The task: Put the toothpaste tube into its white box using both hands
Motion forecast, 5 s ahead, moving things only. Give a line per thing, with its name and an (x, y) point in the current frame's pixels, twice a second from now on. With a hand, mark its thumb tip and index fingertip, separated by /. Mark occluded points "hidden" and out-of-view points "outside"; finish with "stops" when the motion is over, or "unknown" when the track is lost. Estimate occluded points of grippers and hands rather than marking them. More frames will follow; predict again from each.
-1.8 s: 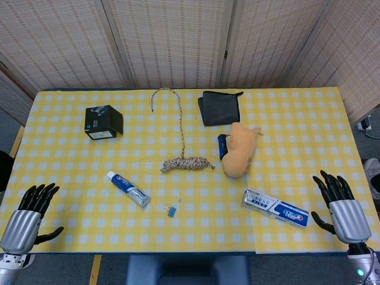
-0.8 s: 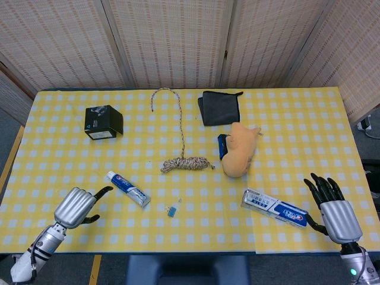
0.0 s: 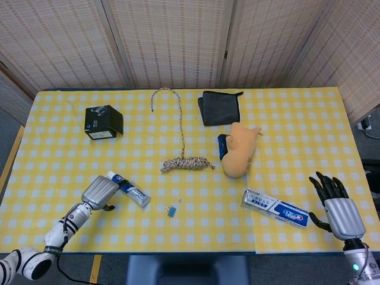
blue and white toothpaste tube: (129, 189) (129, 189) (129, 189) (131, 192) (138, 196) (144, 204) (144, 214) (139, 220) (137, 221) (135, 220) (135, 215)
white and blue toothpaste box: (275, 208) (275, 208) (275, 208) (275, 208) (275, 208) (275, 208) (275, 208) (275, 208) (274, 209) (270, 204) (259, 191)
left robot hand: (114, 207)/(128, 182) (126, 208)/(139, 188) (132, 205)/(142, 190) (135, 206)/(142, 194) (137, 208)/(144, 194) (139, 213)/(144, 197) (138, 222)/(141, 205) (134, 227)/(136, 211) (132, 229)/(135, 213) (131, 228)/(133, 212) (130, 224)/(132, 208)
right robot hand: (310, 213)/(309, 178) (310, 214)/(310, 178) (312, 215)/(312, 179) (314, 214)/(314, 178) (307, 212)/(308, 176) (298, 210)/(297, 178) (291, 214)/(286, 188) (286, 221)/(282, 197) (283, 222)/(279, 200) (279, 216)/(276, 196) (268, 204)/(268, 183)

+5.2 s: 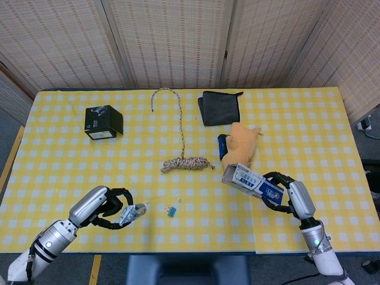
blue and white toothpaste tube: (135, 212) (139, 200) (144, 185) (149, 174) (157, 171) (160, 172) (163, 174) (165, 173) (163, 169) (163, 165) (176, 175)
white and blue toothpaste box: (254, 184) (231, 187) (216, 190) (206, 190) (195, 190) (186, 190) (183, 189) (180, 187) (181, 186) (187, 183) (186, 183)
left robot hand: (129, 223)/(131, 205) (133, 210)/(133, 191) (140, 194)/(138, 173) (147, 181)/(144, 160) (155, 177)/(152, 156) (158, 177)/(154, 156) (160, 178)/(157, 157) (162, 177)/(159, 157) (158, 172)/(152, 150) (155, 170)/(149, 146) (164, 179)/(167, 144)
right robot hand: (262, 198)/(264, 176) (241, 199)/(240, 177) (227, 202)/(224, 180) (217, 203)/(214, 180) (205, 202)/(202, 180) (197, 202)/(193, 180) (194, 202)/(190, 179) (191, 200)/(188, 178) (191, 200)/(189, 176) (197, 197)/(196, 172) (196, 198)/(194, 173)

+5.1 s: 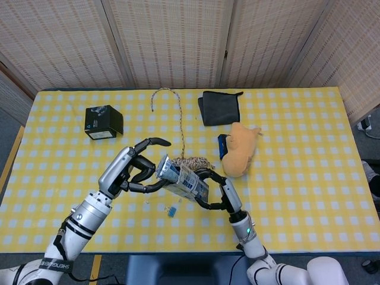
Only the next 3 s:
white and blue toothpaste box: (185, 183) (190, 185) (209, 186) (229, 191) (231, 197) stops
left robot hand: (166, 180)/(170, 144) (158, 184)/(150, 123) (123, 179)/(107, 127) (105, 179)/(96, 135) (107, 180)/(99, 138) (104, 179)/(94, 137) (66, 198)/(54, 159)
right robot hand: (196, 198)/(194, 173) (200, 199)/(196, 174) (218, 198)/(216, 175) (237, 201)/(234, 180) (238, 206)/(235, 186) (240, 207)/(237, 179) (266, 207)/(264, 176)

